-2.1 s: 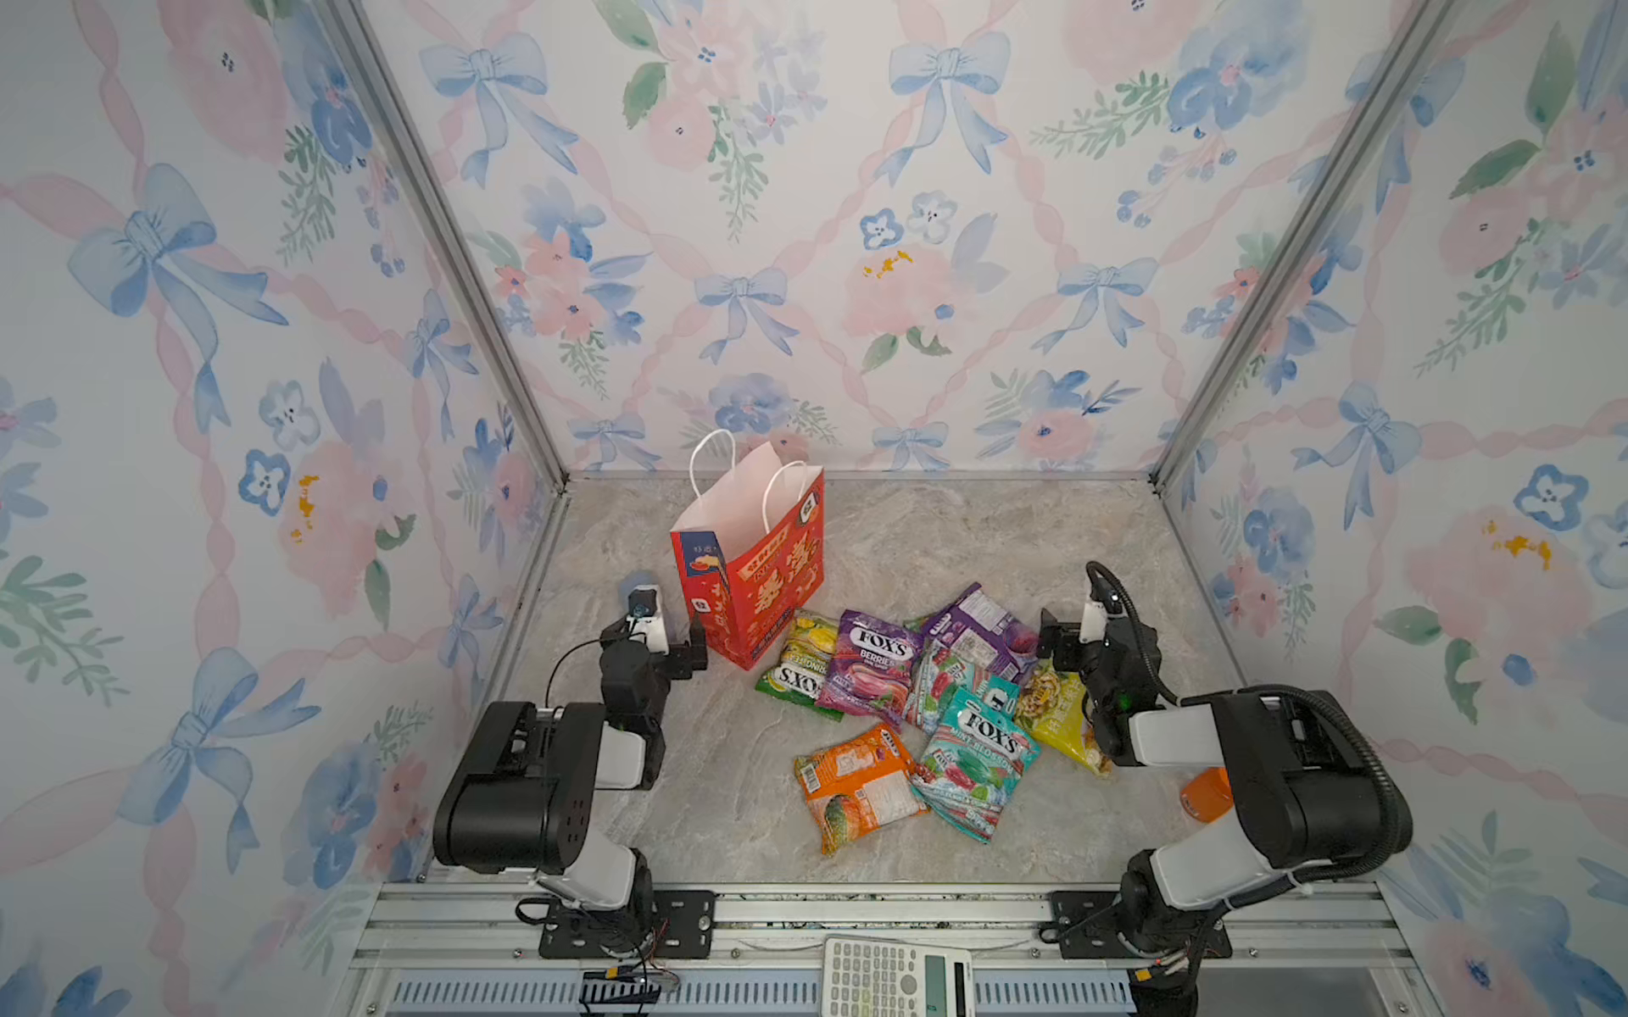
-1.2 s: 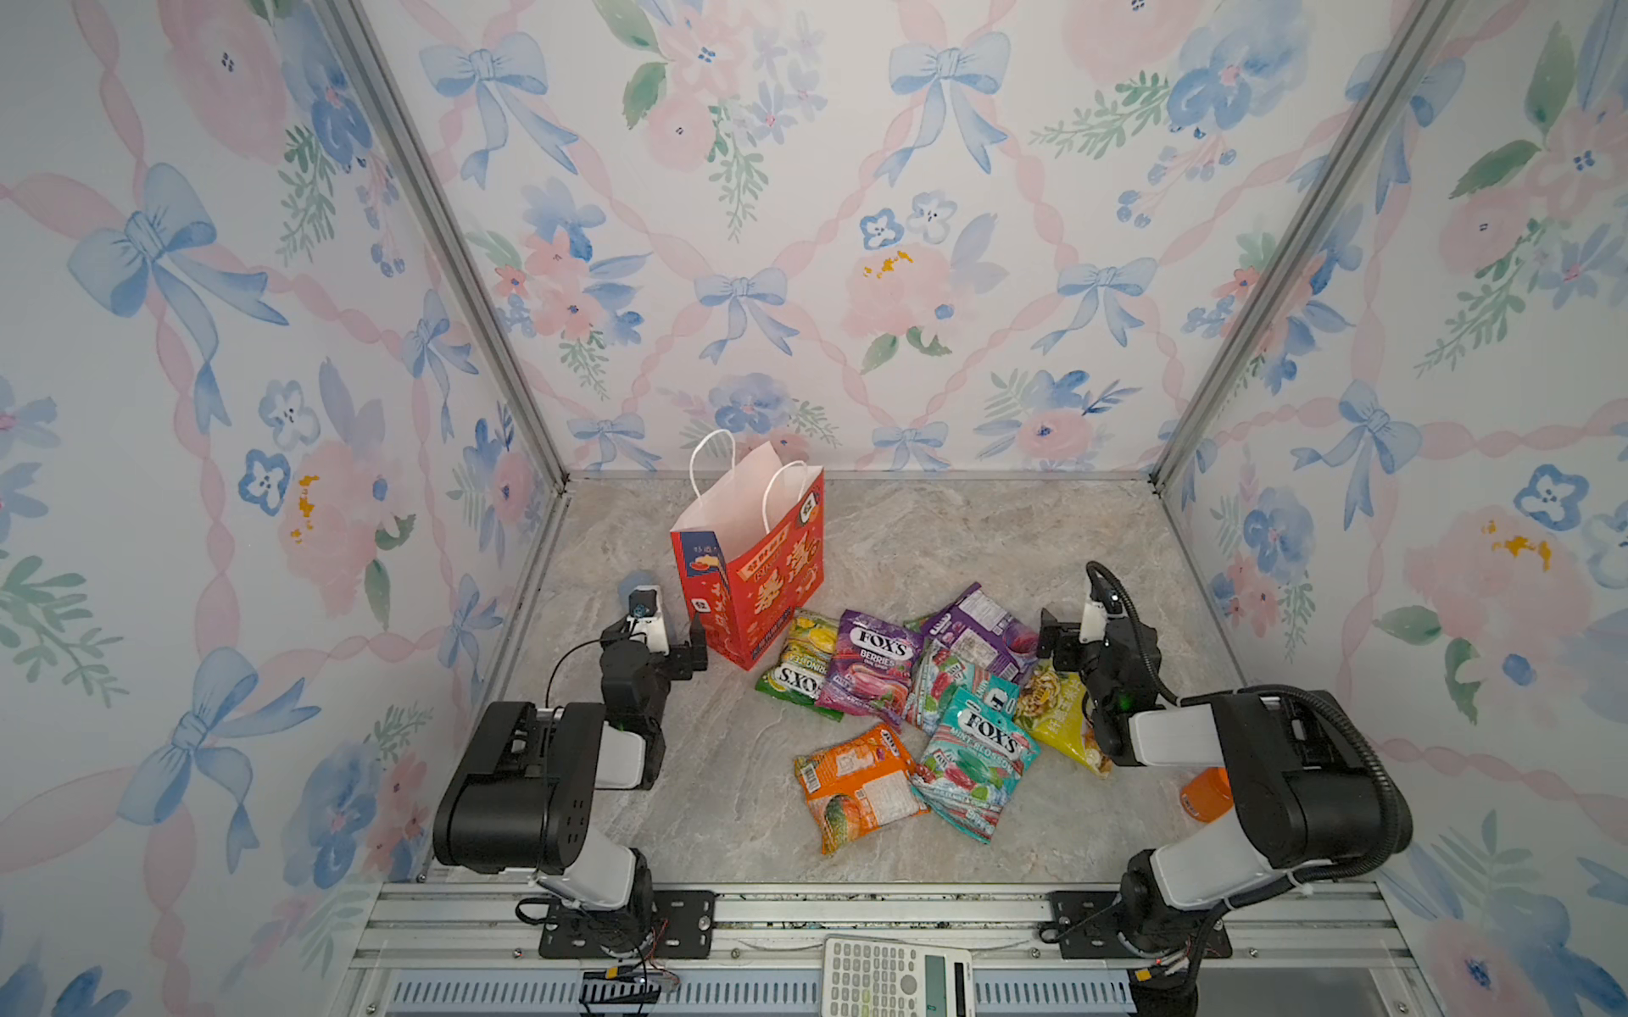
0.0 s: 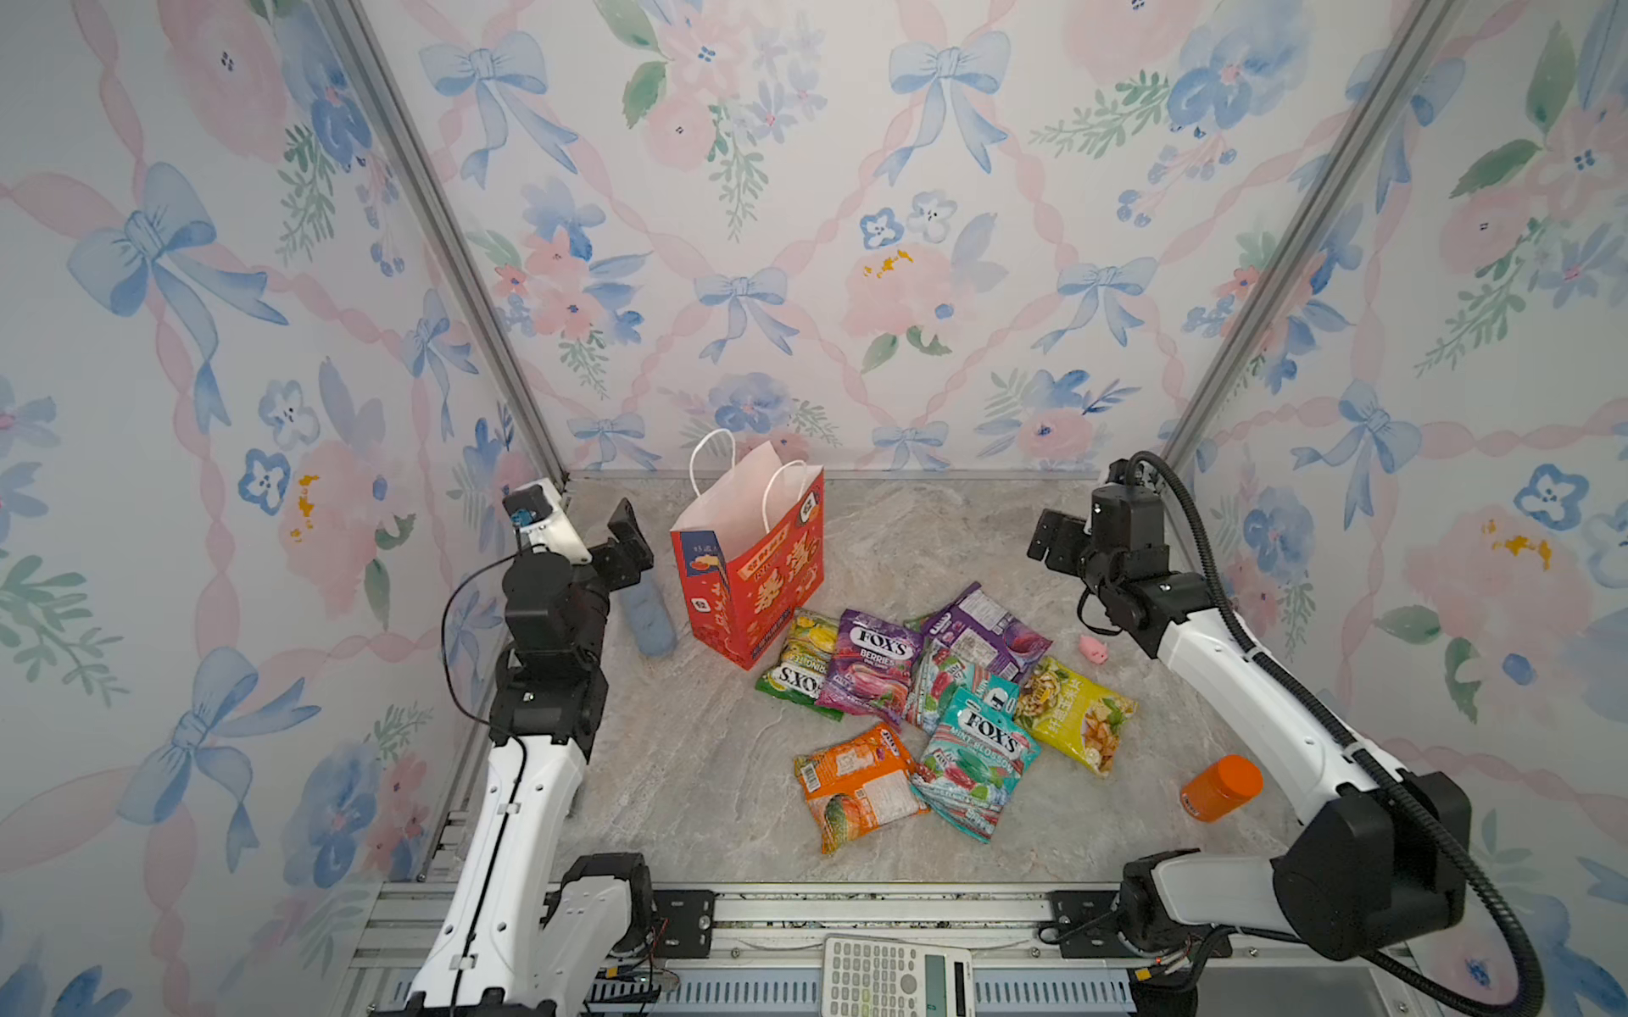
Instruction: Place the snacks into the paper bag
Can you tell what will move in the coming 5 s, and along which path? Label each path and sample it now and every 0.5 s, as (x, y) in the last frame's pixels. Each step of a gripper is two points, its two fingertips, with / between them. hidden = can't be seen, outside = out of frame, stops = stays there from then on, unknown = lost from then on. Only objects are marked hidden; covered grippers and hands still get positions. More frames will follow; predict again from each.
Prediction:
red paper bag: (750, 557) (750, 557) (750, 557) (750, 557) (750, 556) (748, 549) (744, 551) (739, 557) (731, 586) (719, 612) (709, 622)
robot's left gripper: (566, 525)/(628, 506) (654, 490)/(689, 490) (681, 494)/(704, 496) (699, 496)/(720, 500) (712, 492)/(724, 494) (717, 494)/(718, 494) (712, 483)/(713, 483) (703, 500)/(704, 500) (694, 538)/(694, 538) (681, 565)/(681, 565) (673, 573)/(674, 573)
robot's right gripper: (1040, 522)/(1105, 539) (1014, 540)/(1077, 553) (993, 542)/(1054, 553) (985, 539)/(1047, 550) (979, 547)/(1039, 559) (923, 590)/(972, 599) (878, 655)/(918, 666) (884, 671)/(919, 685) (882, 670)/(912, 686) (890, 669)/(909, 681) (893, 664)/(894, 665)

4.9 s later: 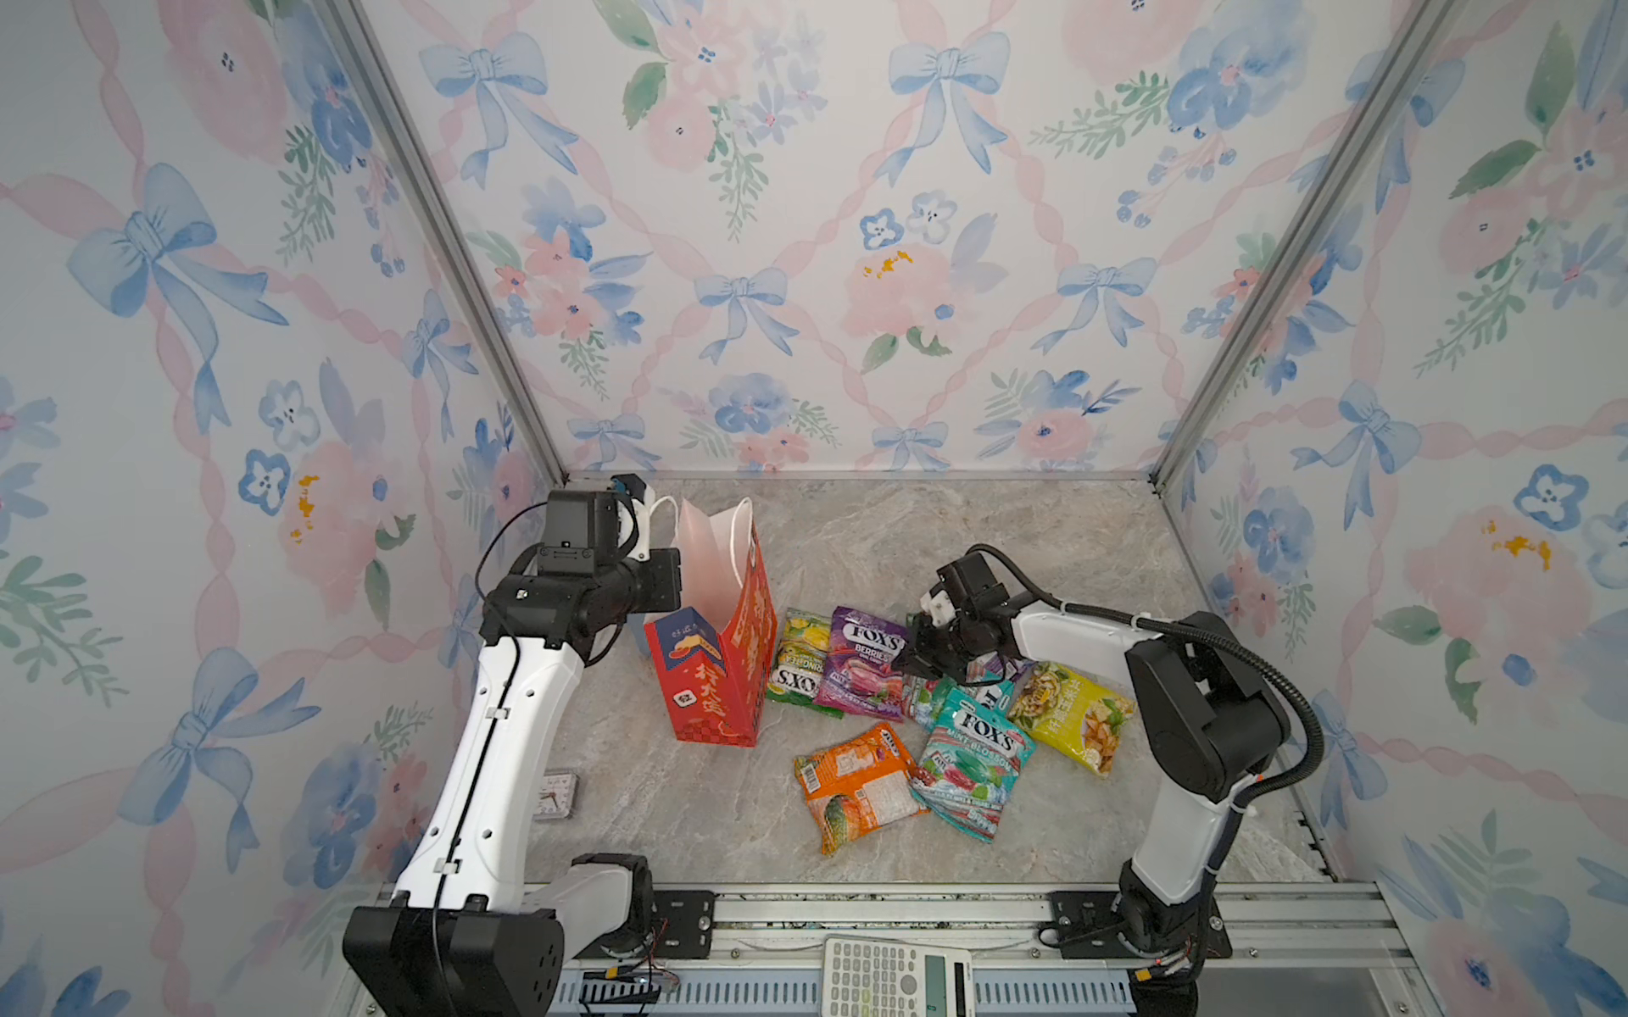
purple Fox's candy packet: (867, 664) (865, 643) (878, 572) (869, 475) (834, 376) (756, 419) (761, 483) (759, 482) (729, 506) (743, 524) (763, 544)
robot's right gripper: (894, 666)/(895, 667) (891, 639)/(892, 640) (894, 567)/(895, 568) (897, 465)/(898, 466) (853, 380)/(855, 381) (774, 418)/(775, 418) (782, 482)/(783, 482) (774, 476)/(775, 476) (718, 502)/(719, 502) (765, 523)/(767, 523) (777, 544)/(778, 544)

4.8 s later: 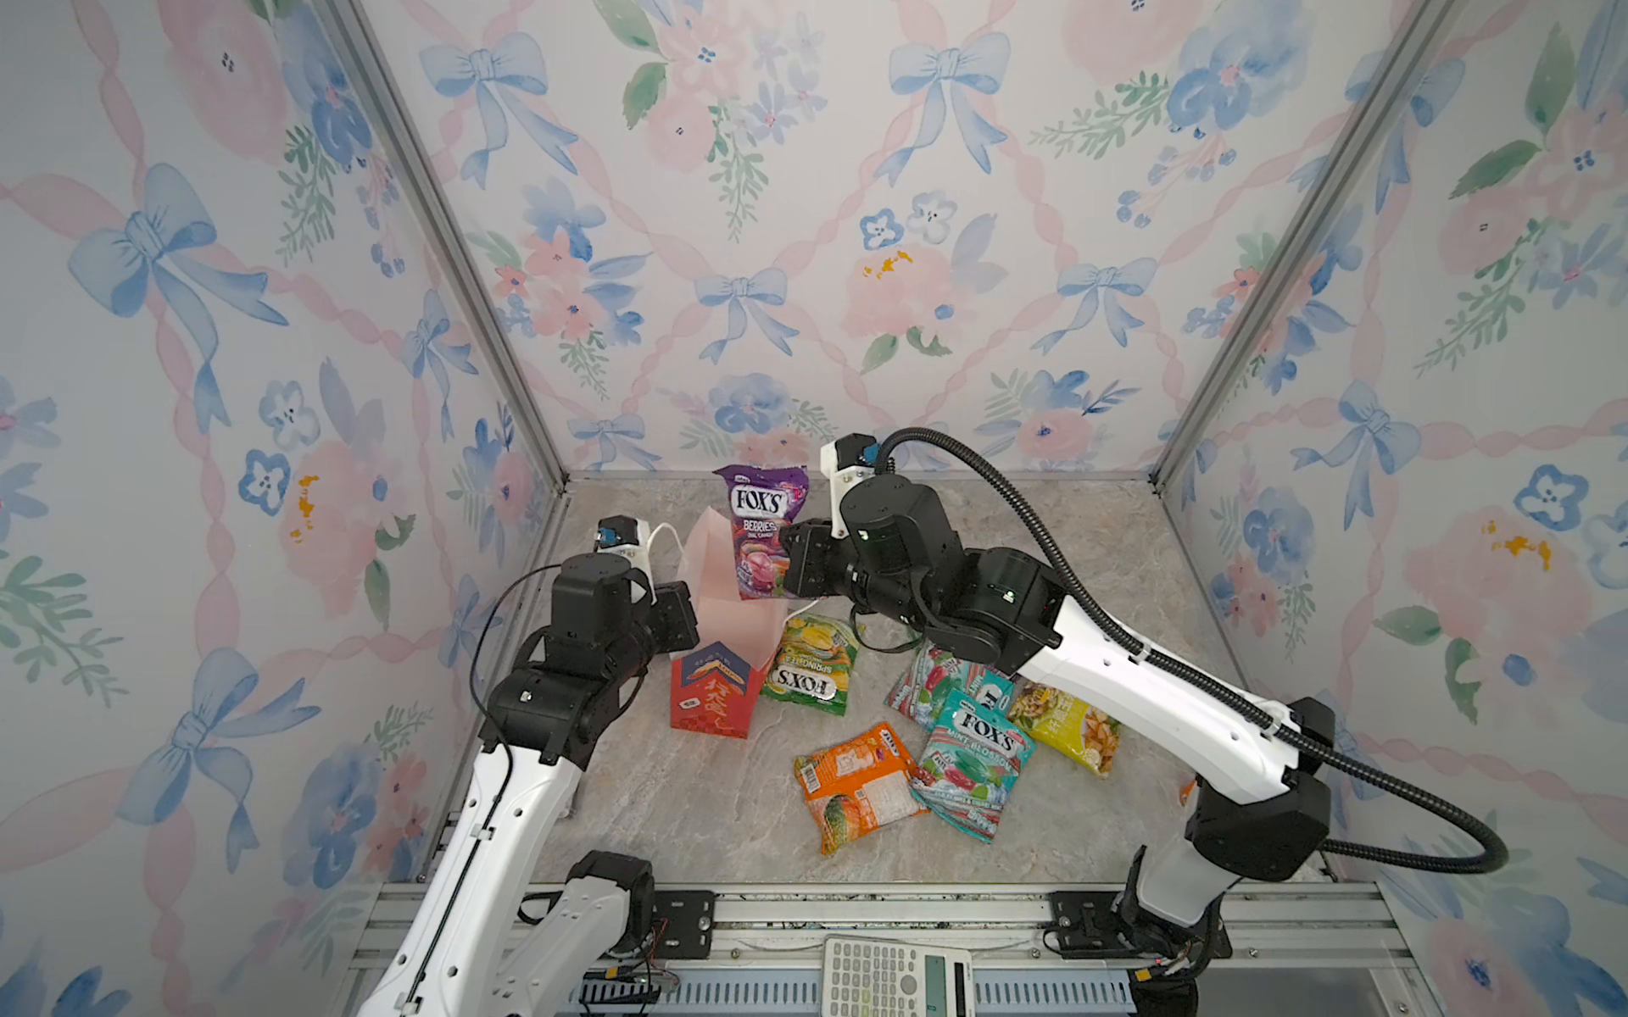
purple Fox's candy packet: (766, 531) (759, 558) (756, 581) (749, 611) (731, 644) stops
robot's right gripper: (781, 534)/(783, 534) (774, 558)/(775, 558) (774, 577)/(776, 577) (772, 585)/(774, 585) (737, 573)/(769, 576) (761, 551)/(791, 550) (866, 561)/(894, 567) (856, 636)/(885, 644) (846, 653)/(874, 664) (840, 659)/(864, 671) (836, 655)/(857, 667)

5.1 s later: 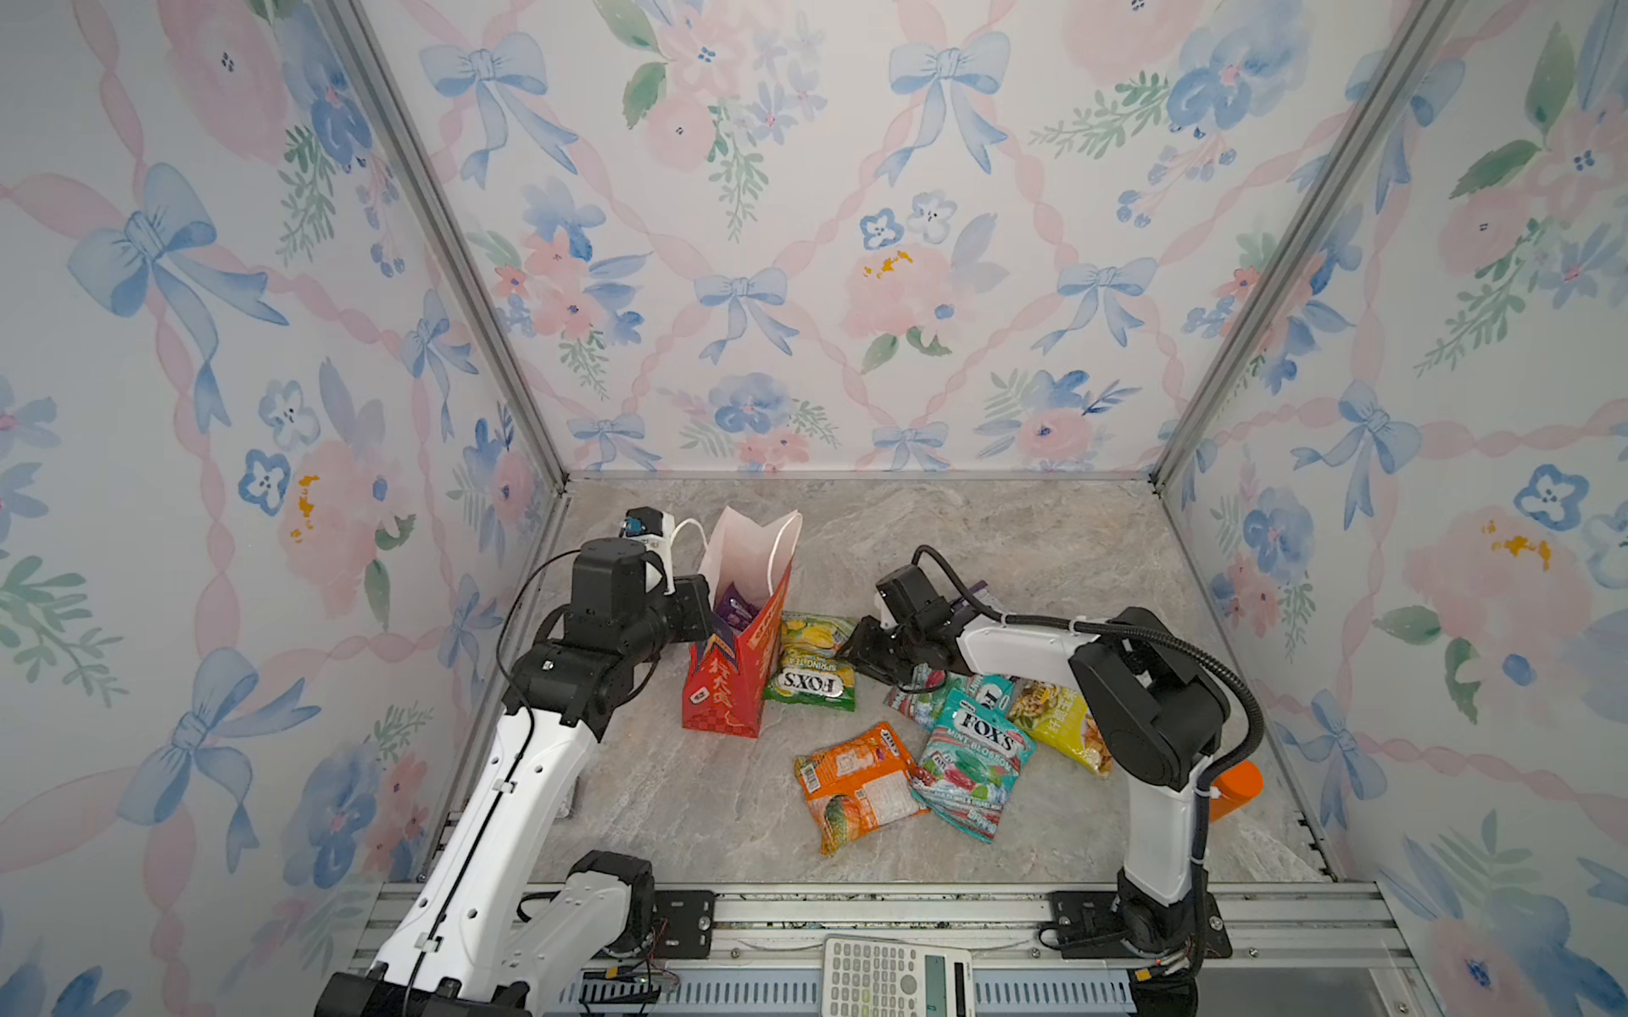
red paper bag: (735, 623) (735, 623) (746, 621) (761, 620) (776, 620) stops
purple Fox's candy packet: (730, 641) (730, 641) (741, 639) (753, 638) (769, 638) stops
green and yellow Fox's candy packet: (811, 664) (814, 659) (865, 622) (900, 576) (911, 504) (899, 452) (846, 421) (808, 449) (804, 481) (804, 524) (824, 549)
robot's left gripper: (708, 588)/(709, 588) (708, 588)/(709, 588) (716, 584)/(717, 584) (731, 579)/(732, 579) (747, 578)/(748, 578) stops
robot's right gripper: (838, 656)/(856, 666) (849, 655)/(850, 656) (874, 606)/(875, 607) (909, 563)/(911, 563) (921, 495)/(922, 496) (905, 432)/(906, 433) (849, 397)/(850, 398) (804, 428)/(805, 428) (806, 467)/(807, 467) (804, 509)/(805, 509) (826, 536)/(827, 536)

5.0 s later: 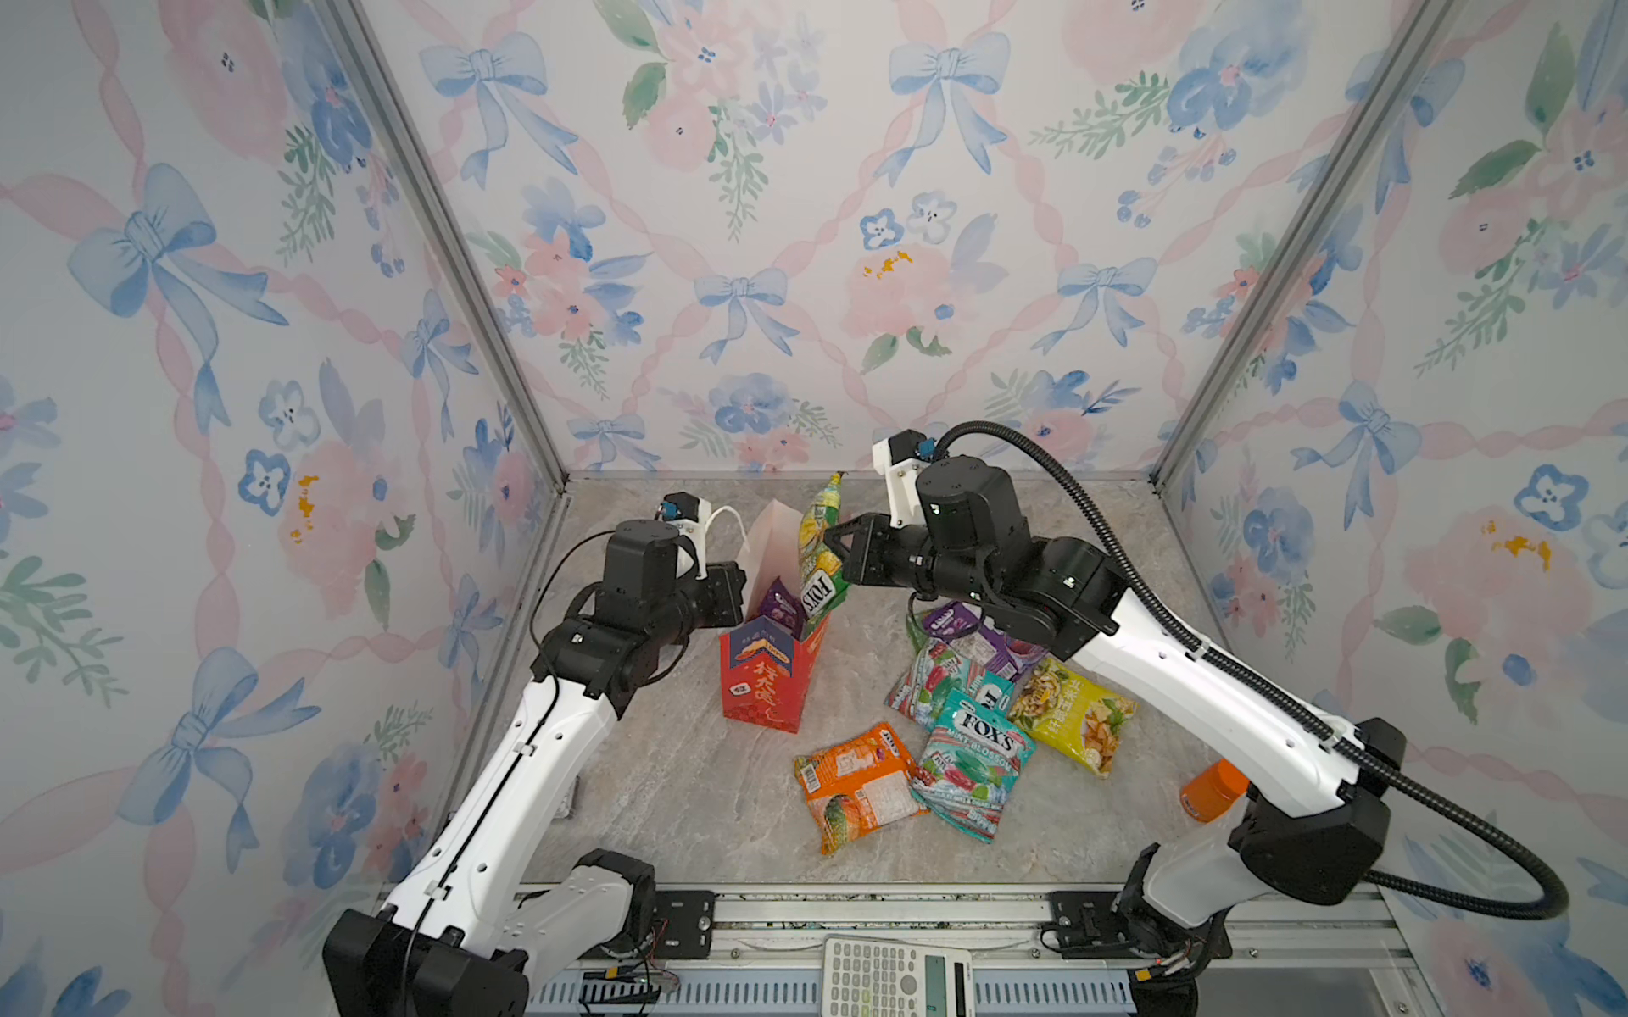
green and yellow Fox's candy packet: (824, 549) (827, 559) (843, 569) (839, 577) (801, 626) (792, 636) stops
robot's right gripper: (826, 536)/(827, 536) (830, 546)/(831, 546) (839, 551)/(840, 551) (842, 548)/(843, 548) (825, 541)/(847, 546) (815, 535)/(845, 543) (790, 530)/(827, 539) (793, 528)/(827, 528) (820, 553)/(852, 543) (934, 625)/(970, 626) (987, 743)/(1023, 758)

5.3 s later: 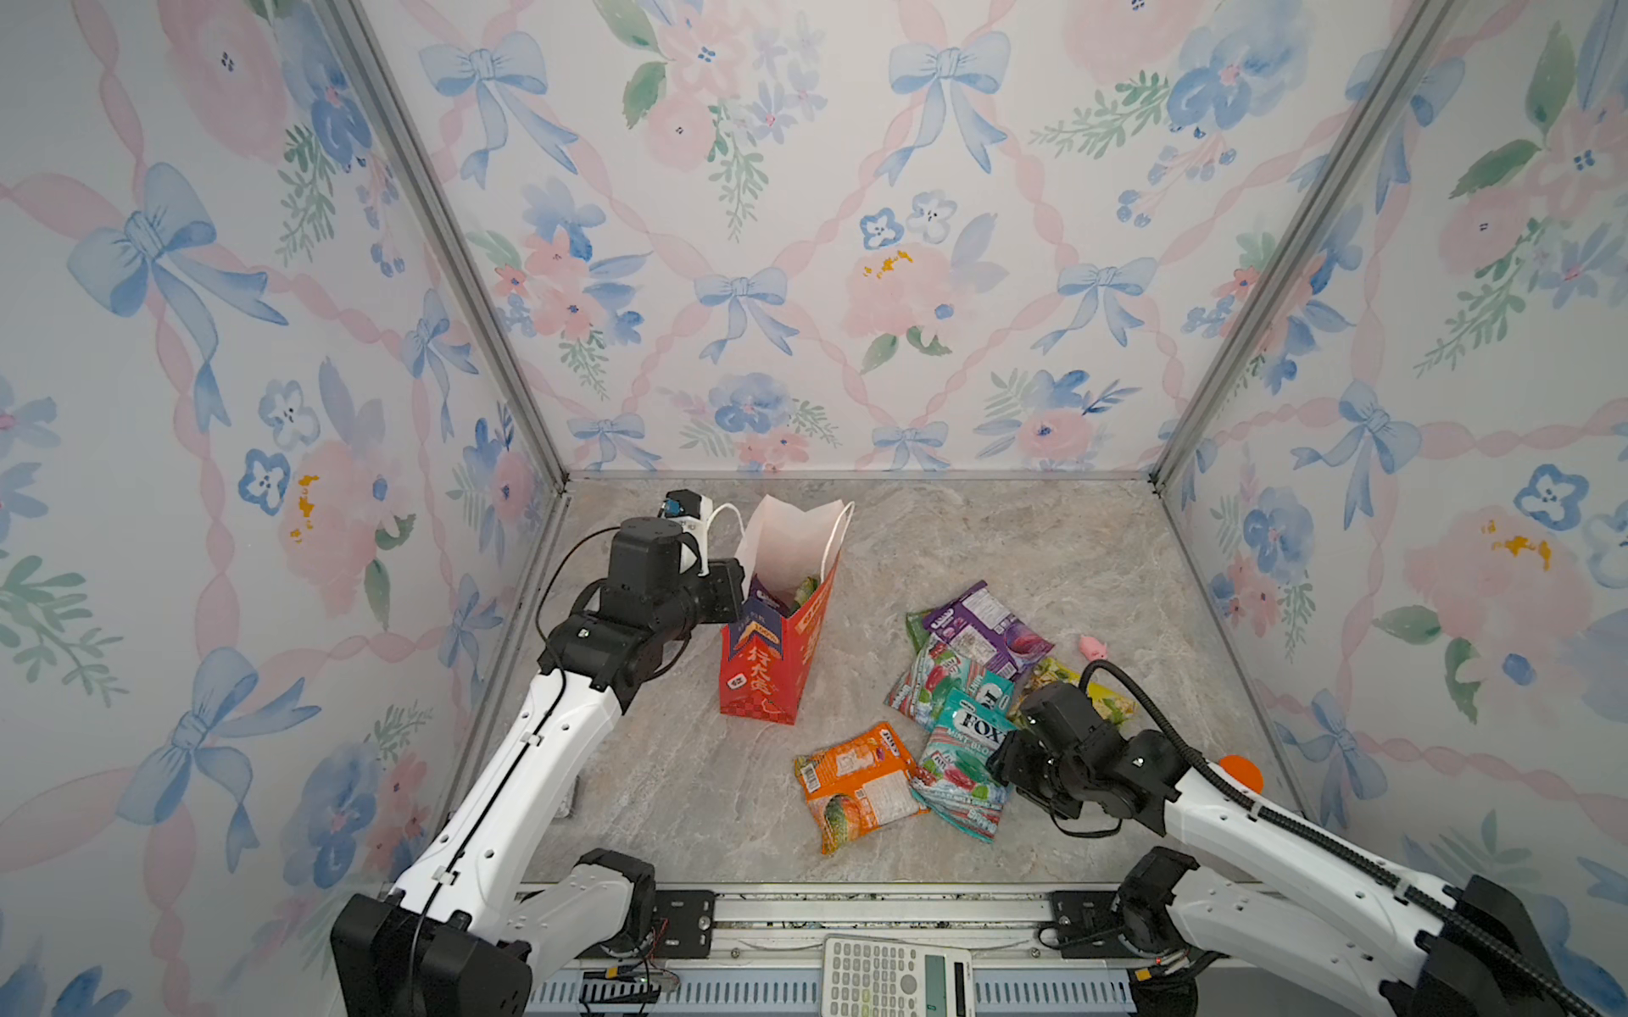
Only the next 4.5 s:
teal Fox's candy packet: (974, 760) (971, 760) (967, 758) (961, 748) (960, 721) (953, 675) (933, 589) (907, 494) (865, 437) (810, 412)
robot's right gripper: (989, 765)/(1022, 785) (988, 767)/(1019, 791) (987, 761)/(1000, 774) (989, 754)/(992, 757) (986, 716)/(989, 718) (970, 671)/(971, 671) (949, 585)/(950, 585) (930, 480)/(931, 480) (898, 416)/(899, 417) (826, 404)/(827, 404)

